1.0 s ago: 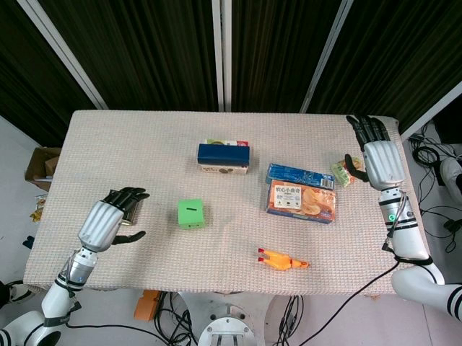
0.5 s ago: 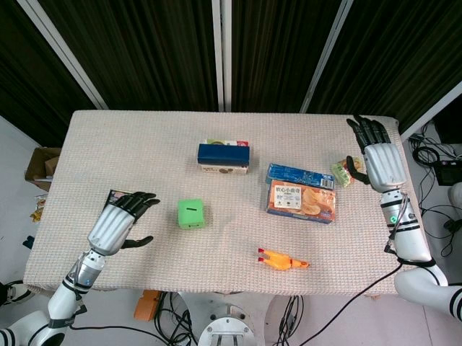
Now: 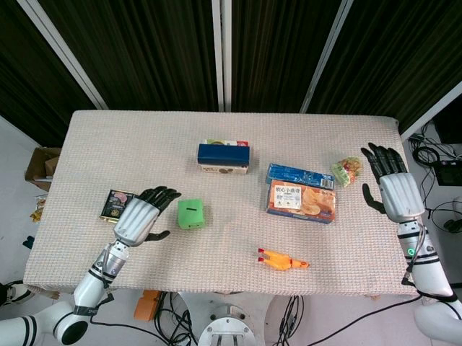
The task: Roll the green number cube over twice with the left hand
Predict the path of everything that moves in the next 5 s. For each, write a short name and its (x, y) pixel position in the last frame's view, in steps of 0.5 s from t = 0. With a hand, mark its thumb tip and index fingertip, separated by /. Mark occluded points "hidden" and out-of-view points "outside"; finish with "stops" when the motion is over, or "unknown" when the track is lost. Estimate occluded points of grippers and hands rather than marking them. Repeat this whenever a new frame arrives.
green number cube: (191, 214) (191, 214) (191, 214) (191, 212) (204, 210) (208, 213) (197, 216) (188, 213) stops
left robot hand: (170, 232)/(180, 195) (201, 230)/(205, 190) (201, 226)/(206, 186) (198, 221)/(204, 187) (207, 221)/(213, 188) (207, 223)/(207, 196) (197, 225)/(197, 197) (189, 224)/(191, 187) (184, 229)/(193, 188) (188, 230)/(204, 191) (192, 225)/(209, 189)
right robot hand: (365, 185)/(362, 149) (414, 210)/(421, 173) (422, 215)/(432, 179) (420, 216)/(428, 181) (415, 218)/(421, 182) (406, 220)/(411, 185) (399, 220)/(403, 185) (399, 220)/(405, 184) (401, 219)/(407, 183) (399, 217)/(403, 182) (398, 218)/(401, 183)

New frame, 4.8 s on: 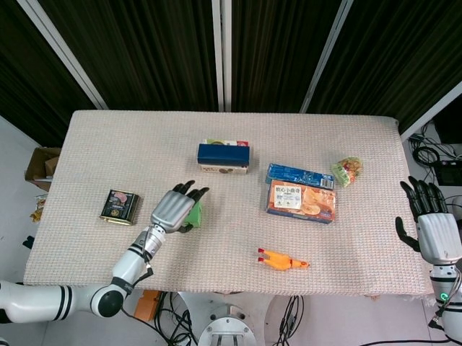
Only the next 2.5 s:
green number cube: (188, 213) (188, 213) (206, 211) (201, 208) (200, 211) (188, 210)
left robot hand: (192, 226)/(209, 189) (193, 223)/(209, 189) (206, 223)/(217, 187) (197, 217)/(199, 190) (195, 220)/(197, 194) (188, 217)/(189, 183)
right robot hand: (398, 218)/(401, 182) (398, 218)/(401, 183) (396, 220)/(398, 185) (391, 222)/(393, 187) stops

